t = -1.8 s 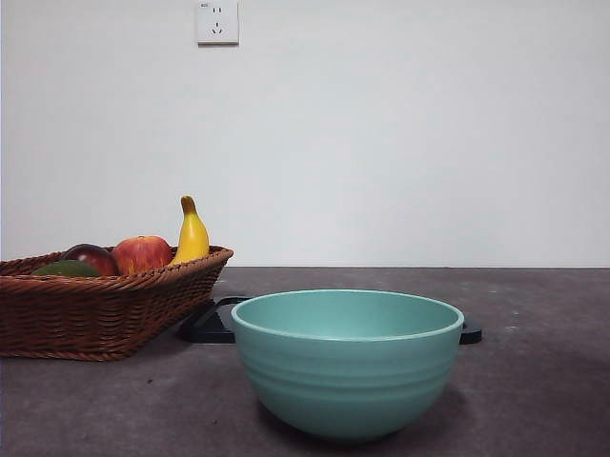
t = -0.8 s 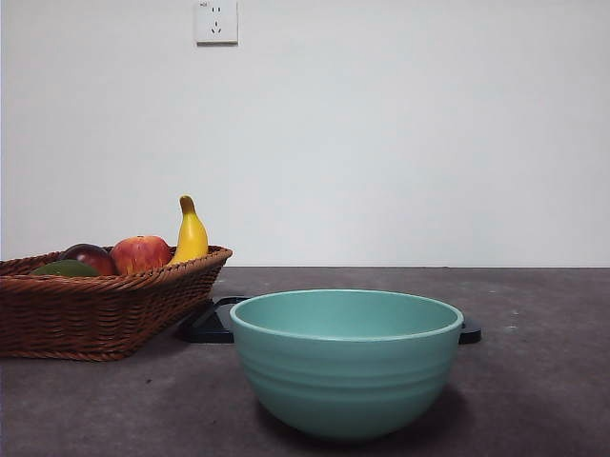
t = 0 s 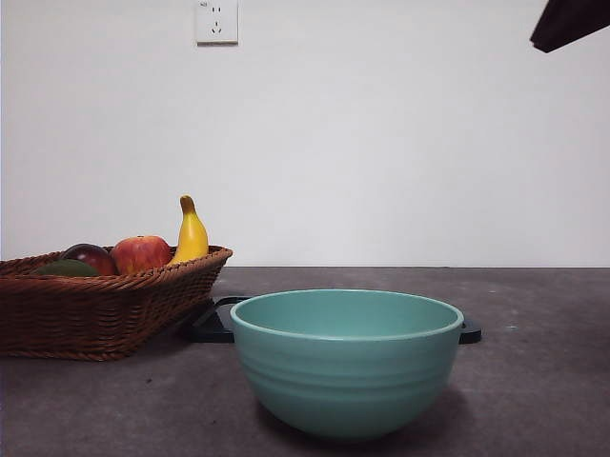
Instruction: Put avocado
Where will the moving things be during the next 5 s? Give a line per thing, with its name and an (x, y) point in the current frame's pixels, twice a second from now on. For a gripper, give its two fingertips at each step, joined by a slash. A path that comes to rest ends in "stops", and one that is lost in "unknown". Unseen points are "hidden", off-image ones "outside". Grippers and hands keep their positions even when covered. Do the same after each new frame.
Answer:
green avocado: (65, 281) (65, 281) (65, 281) (65, 281) (65, 281) (61, 282) (54, 282) (66, 233) (155, 156) (283, 204) (331, 328)
left gripper: outside outside outside (46, 104)/(0, 114) (85, 213)/(12, 221) (89, 278)/(20, 284) (82, 306)/(23, 310) (96, 250)/(41, 252) (193, 161)/(136, 173) (324, 218)/(262, 232) (374, 356)/(307, 352)
right gripper: (533, 41)/(540, 49) (515, 23)/(534, 61) (506, 0)/(544, 80) stops

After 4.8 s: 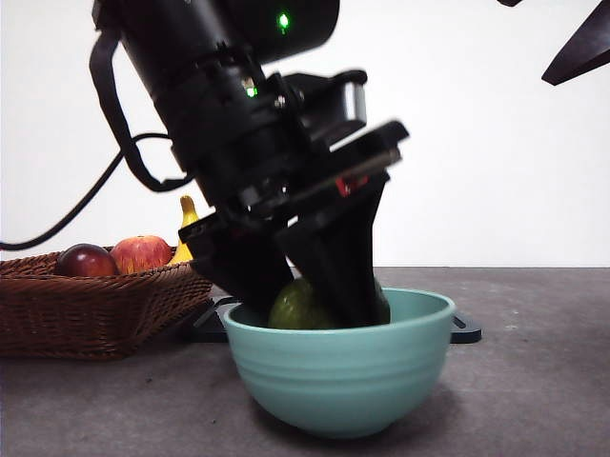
green avocado: (329, 316) (336, 347) (346, 346) (350, 346) (350, 346) (350, 346) (350, 346) (349, 346) (314, 200) (326, 262) (325, 280)
teal bowl: (339, 361) (333, 360) (342, 363) (346, 365) (346, 365) (346, 365) (346, 365) (345, 365) (308, 208) (323, 267) (324, 286)
left gripper: (367, 350)/(305, 347) (385, 363)/(312, 357) (388, 194)/(322, 214) (217, 63)/(199, 57) (61, 58)/(70, 0) (23, 78)/(33, 0) stops
right gripper: (506, 4)/(548, 82) (506, 4)/(548, 82) (506, 4)/(548, 82) (504, 3)/(546, 81) (481, 56)/(527, 125) (420, 202)/(470, 233) (392, 309)/(426, 309) (393, 329)/(408, 322) (356, 200)/(366, 198) (363, 259)/(370, 258) (365, 257)/(376, 257)

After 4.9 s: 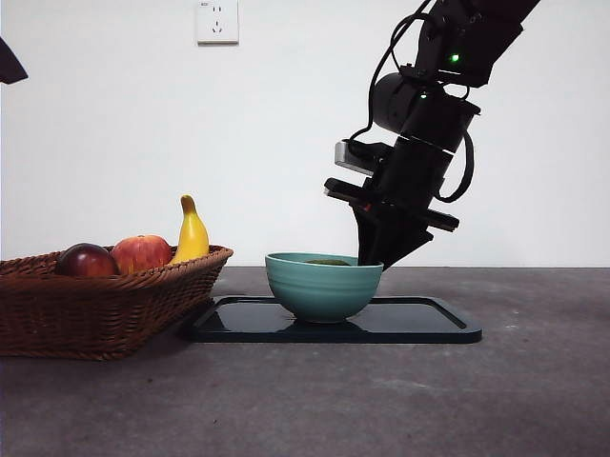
left gripper: (25, 78)/(35, 0) (25, 78)/(36, 0) (33, 75)/(52, 0) (37, 73)/(59, 0) (43, 47)/(54, 16) (46, 33)/(51, 24) outside outside outside outside outside
right gripper: (366, 277)/(373, 275) (360, 180)/(388, 188) (396, 67)/(427, 92) (411, 20)/(442, 57) (414, 29)/(429, 49) (406, 28)/(414, 38) (405, 28)/(414, 38) (406, 29)/(415, 38) (406, 28)/(415, 38) (408, 27)/(417, 36) (419, 5)/(429, 14)

